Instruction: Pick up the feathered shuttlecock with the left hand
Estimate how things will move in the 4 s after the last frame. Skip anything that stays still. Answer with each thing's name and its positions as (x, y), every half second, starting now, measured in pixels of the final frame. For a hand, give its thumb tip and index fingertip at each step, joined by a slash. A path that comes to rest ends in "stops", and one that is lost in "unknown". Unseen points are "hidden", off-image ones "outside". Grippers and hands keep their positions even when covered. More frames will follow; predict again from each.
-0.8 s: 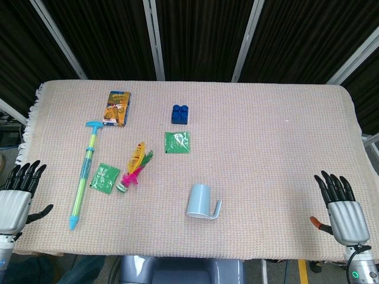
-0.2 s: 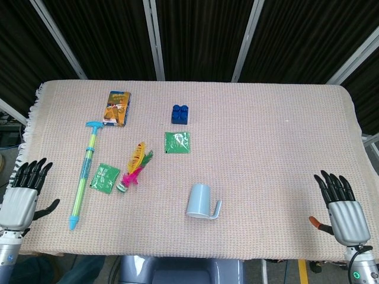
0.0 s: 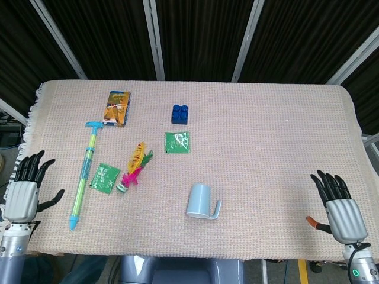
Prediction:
feathered shuttlecock: (134, 167) (134, 167) (134, 167) (134, 167) (134, 167) (132, 171) (126, 184) (118, 195) (116, 195)
left robot hand: (63, 190)/(54, 160) (89, 175)/(83, 156) (112, 165)/(107, 152) (129, 165)/(124, 150) (141, 165)/(136, 151) (142, 167)/(136, 157) (134, 180)/(129, 176) (121, 197)/(118, 186) (113, 204)/(113, 177)
right robot hand: (307, 217)/(311, 175) (306, 216)/(308, 173) (304, 215)/(305, 172) (302, 215)/(303, 172) (301, 215)/(302, 172) (301, 215)/(301, 173) (299, 217)/(299, 174) stops

